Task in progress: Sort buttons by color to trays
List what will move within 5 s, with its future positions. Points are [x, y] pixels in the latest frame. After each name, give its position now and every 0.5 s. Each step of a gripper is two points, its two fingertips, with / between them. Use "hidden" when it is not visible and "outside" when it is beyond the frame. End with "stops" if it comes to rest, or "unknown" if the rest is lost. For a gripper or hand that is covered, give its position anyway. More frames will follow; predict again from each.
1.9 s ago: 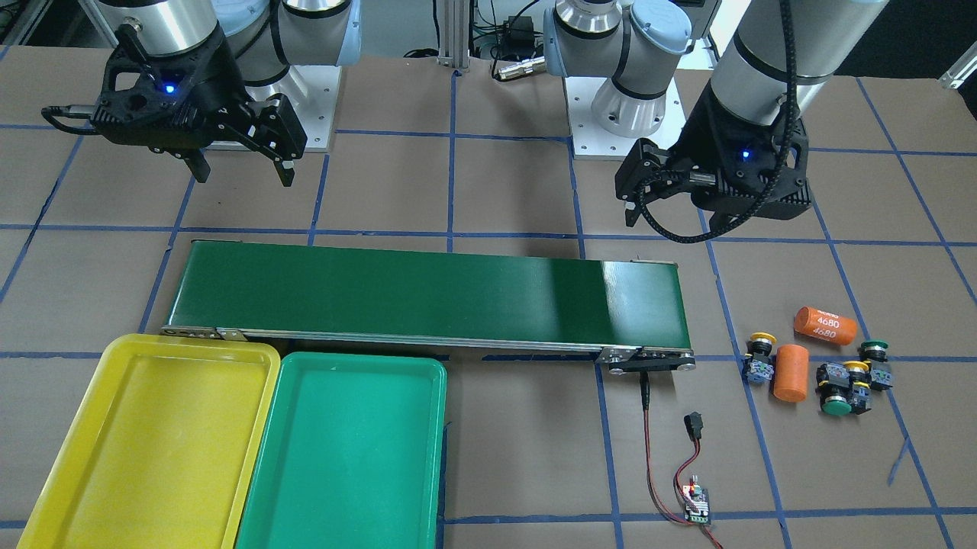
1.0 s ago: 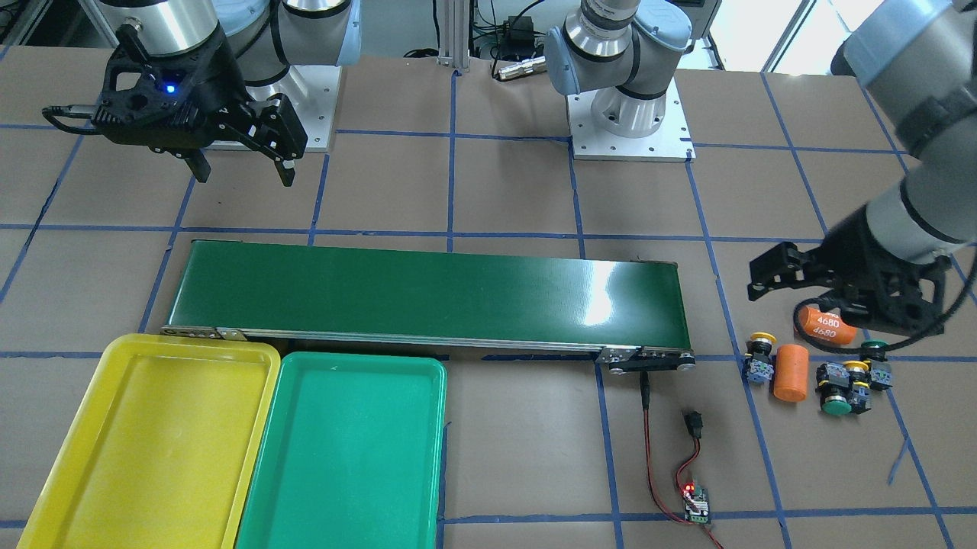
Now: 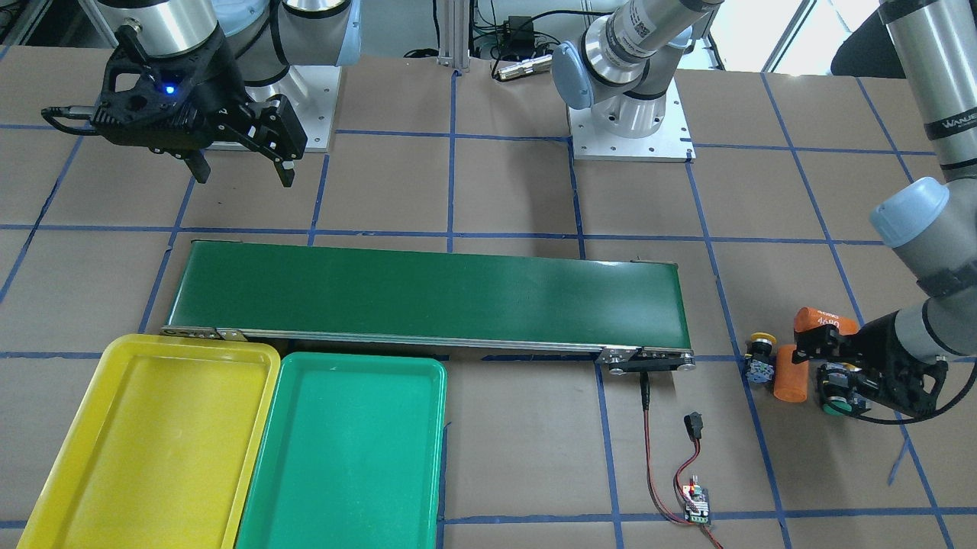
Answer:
plain orange cylinder: [791, 372] [791, 372] [791, 372] [793, 377] [790, 377] [773, 365] [720, 348] [642, 324] [630, 308] [620, 302] [612, 302]
robot's left gripper: [847, 380]/[795, 359] [827, 379]/[777, 358] [819, 380]/[772, 360] [804, 378]/[776, 366] [805, 379]/[778, 367] [821, 376]/[794, 364] [738, 350]/[710, 329] [653, 321]/[637, 294] [645, 312]/[633, 286] [638, 316]/[625, 291] [656, 329]/[630, 286]

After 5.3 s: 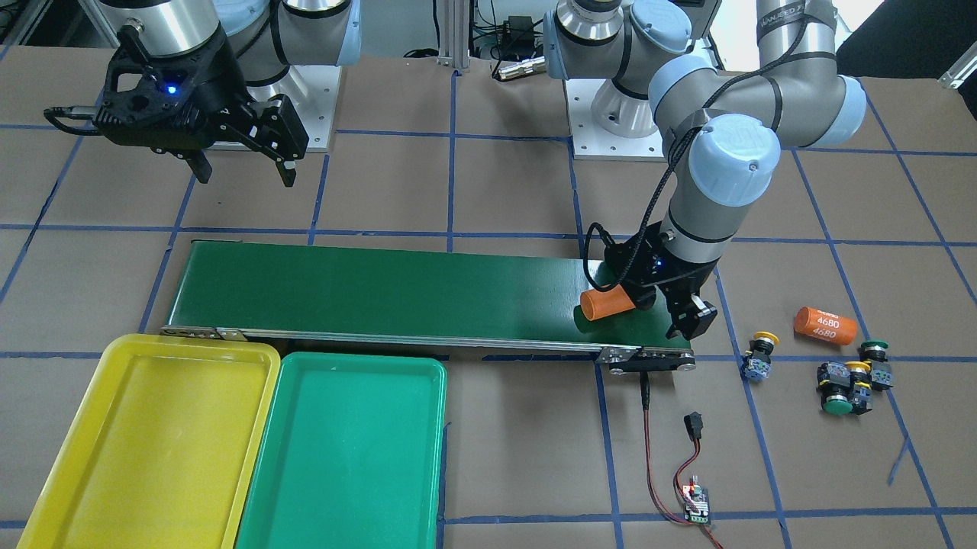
plain orange cylinder: [608, 302] [596, 297] [585, 292] [575, 292] [565, 292] [554, 293] [544, 292] [533, 292] [522, 291] [512, 291] [501, 290]
yellow push button: [759, 357] [759, 357] [759, 357] [759, 357] [759, 357] [759, 357] [757, 353] [755, 349] [747, 343] [701, 330] [655, 317]
robot's left gripper: [671, 333]/[640, 290] [756, 341]/[712, 302] [787, 349]/[742, 310] [795, 348]/[749, 312] [789, 351]/[744, 315] [788, 363]/[743, 328] [782, 380]/[736, 350] [770, 374]/[738, 355] [753, 359]/[731, 344] [676, 341]/[658, 321] [646, 316]/[632, 296]

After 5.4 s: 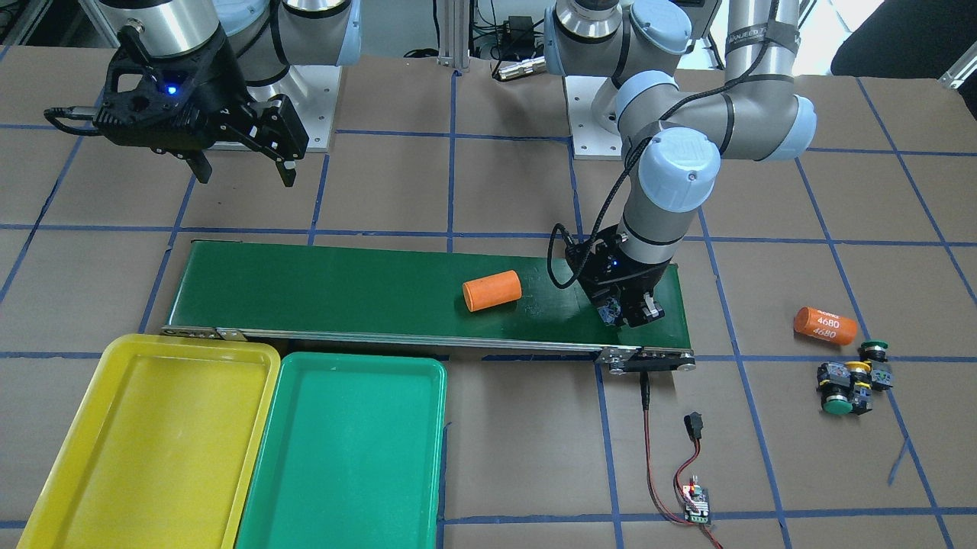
plain orange cylinder: [492, 290] [481, 289] [470, 289] [459, 288] [448, 288] [438, 288] [429, 287] [419, 287] [406, 287] [397, 286] [387, 286]
yellow push button: [615, 305] [607, 306] [599, 306] [590, 307] [579, 307] [569, 306] [560, 305] [550, 305] [539, 305] [529, 304] [520, 304]
green push button: [876, 364] [876, 364] [876, 364] [876, 364] [876, 364] [876, 364] [876, 364] [878, 365] [880, 366] [839, 352] [790, 336]
robot's left gripper: [619, 321]/[607, 301] [632, 325]/[605, 287] [734, 336]/[687, 299] [832, 326]/[777, 300] [908, 350]/[848, 333] [916, 347]/[861, 334] [914, 355]/[861, 342] [904, 357]/[855, 345] [887, 359]/[865, 353] [915, 349]/[890, 339] [827, 342]/[804, 326]
robot's right gripper: [288, 183]/[210, 180] [288, 183]/[211, 180] [288, 183]/[210, 180] [288, 183]/[210, 180] [288, 183]/[210, 180] [288, 183]/[210, 180] [285, 179]/[206, 176] [271, 199]/[192, 191] [277, 205]/[196, 198] [299, 196]/[218, 203] [294, 201]/[225, 235]

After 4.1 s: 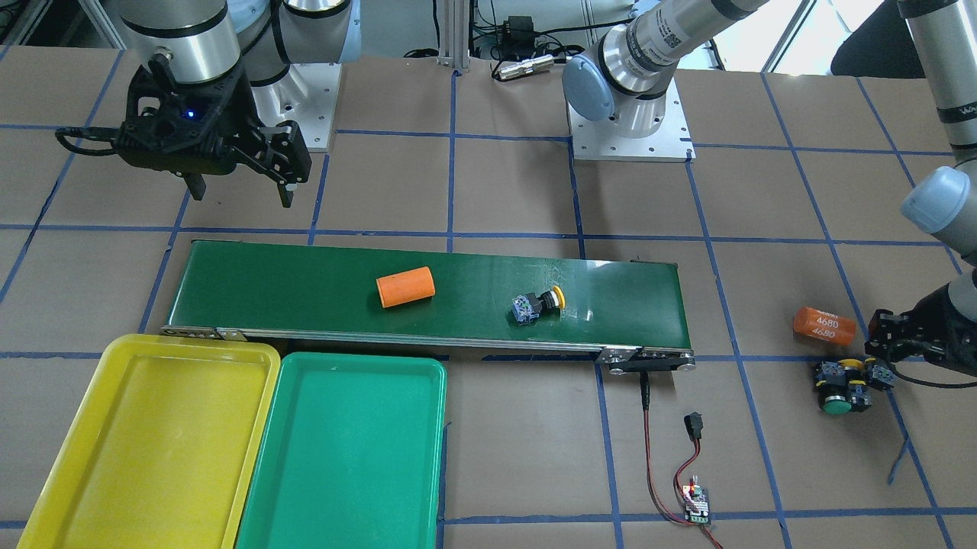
plain orange cylinder: [405, 287] [395, 286] [386, 285] [375, 285] [364, 284] [355, 284] [345, 284] [334, 284] [325, 284] [319, 284] [313, 284]
yellow push button: [537, 305] [528, 304] [519, 304] [508, 303] [497, 302] [489, 302] [478, 302] [466, 301] [454, 300] [443, 300] [433, 299]
green push button: [881, 366] [832, 350] [782, 334] [719, 315] [644, 295] [612, 289] [601, 290] [589, 291] [577, 291] [567, 291] [556, 290]
robot's left gripper: [890, 357]/[868, 351] [913, 349]/[888, 338] [808, 337]/[786, 320] [694, 307]/[678, 287] [651, 298]/[638, 279] [630, 297]/[616, 278] [657, 310]/[622, 270] [803, 322]/[744, 299] [864, 307]/[808, 300] [863, 316]/[813, 320] [873, 325]/[829, 340]
robot's right gripper: [283, 204]/[202, 197] [300, 196]/[219, 206] [292, 203]/[227, 240] [285, 224]/[238, 271] [269, 236]/[247, 290] [260, 235]/[251, 288] [265, 233]/[257, 286] [279, 238]/[275, 290] [299, 238]/[299, 289] [296, 252]/[295, 303] [301, 254]/[308, 302]

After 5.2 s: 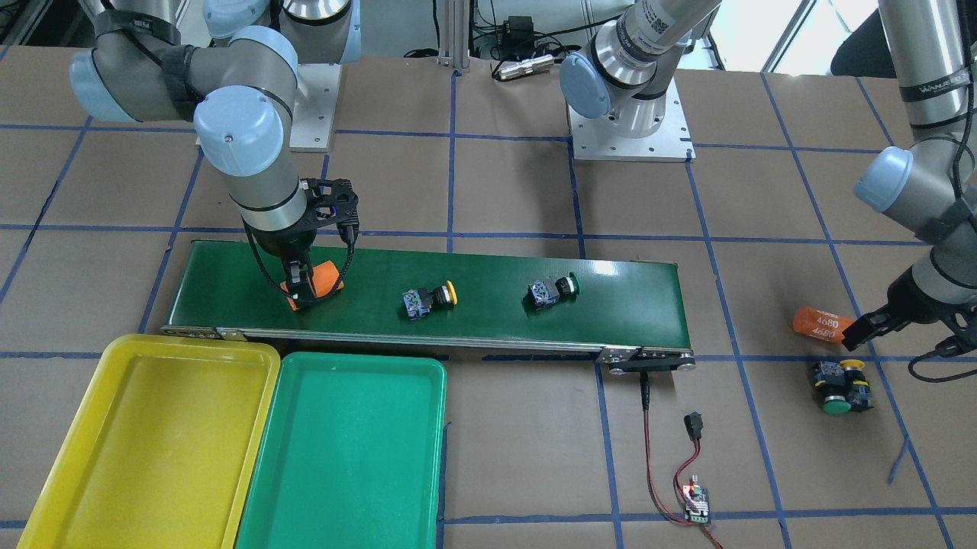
plain orange cylinder: [311, 284] [299, 284] [287, 284] [274, 283] [262, 282] [253, 282] [243, 282] [233, 283] [223, 284] [215, 288] [206, 289]
yellow push button: [429, 299] [418, 298] [407, 298] [395, 297] [384, 297] [373, 297] [363, 296] [352, 296] [343, 296] [337, 293] [320, 311]
green push button: [553, 290] [541, 290] [530, 290] [519, 289] [509, 288] [499, 288] [489, 287] [479, 286] [469, 285] [459, 285] [448, 285]
orange cylinder marked 4680: [826, 325] [826, 325] [826, 325] [824, 322] [814, 312] [786, 308] [758, 304] [707, 300] [638, 296] [620, 298] [605, 299]
robot's left gripper: [893, 329]/[850, 347] [915, 335]/[877, 361] [870, 317]/[843, 348] [853, 310]/[829, 342] [830, 317]/[818, 334] [839, 312]/[829, 331] [798, 311]/[788, 332] [715, 299]/[706, 322] [646, 295]/[639, 319] [629, 289]/[624, 324] [684, 292]/[666, 337]
robot's right gripper: [305, 255]/[312, 302] [311, 254]/[313, 302] [316, 248]/[312, 297] [321, 247]/[316, 296] [321, 248]/[317, 297] [322, 250]/[316, 299] [322, 252]/[317, 301] [323, 263]/[317, 311] [323, 268]/[317, 314] [323, 272]/[319, 313] [321, 286]/[319, 307]

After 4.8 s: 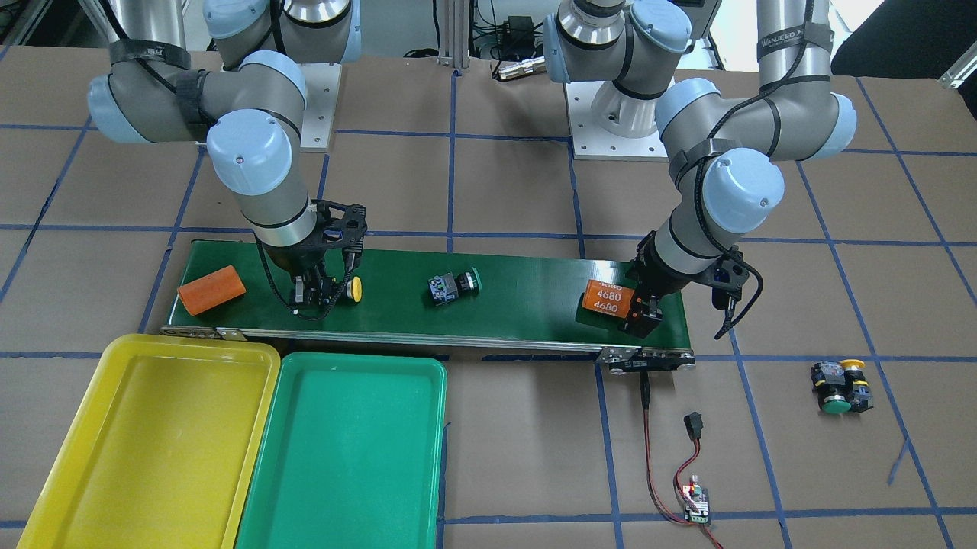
plain orange cylinder: [211, 290] [201, 289] [190, 288] [180, 287] [160, 293] [109, 318] stops
yellow push button: [334, 291] [305, 332] [275, 373] [248, 402] [234, 400] stops
green push button: [453, 285] [442, 285] [430, 284] [419, 284] [411, 283] [398, 282] [387, 281] [378, 281] [368, 281] [358, 281] [348, 280]
orange cylinder marked 4680: [611, 299] [599, 298] [588, 298] [578, 297] [570, 297] [556, 297] [546, 297] [536, 296] [527, 295] [517, 294] [506, 294]
yellow push button: [858, 386] [858, 386] [858, 386] [858, 386] [859, 386] [866, 387] [862, 388] [855, 389] [859, 386] [864, 383] [797, 359]
robot's left gripper: [638, 283]/[629, 330] [747, 300]/[720, 341] [871, 328]/[827, 351] [903, 370]/[849, 374] [901, 391]/[845, 389] [917, 408]/[861, 403] [902, 414]/[850, 410] [891, 413]/[841, 408] [870, 399]/[835, 399] [864, 393]/[849, 396] [823, 364]/[809, 372]
robot's right gripper: [323, 281]/[320, 308] [316, 298]/[314, 320] [276, 373]/[270, 398] [233, 393]/[226, 419] [222, 377]/[213, 415] [251, 324]/[244, 383] [294, 252]/[296, 303] [300, 249]/[300, 298] [308, 245]/[298, 293] stops

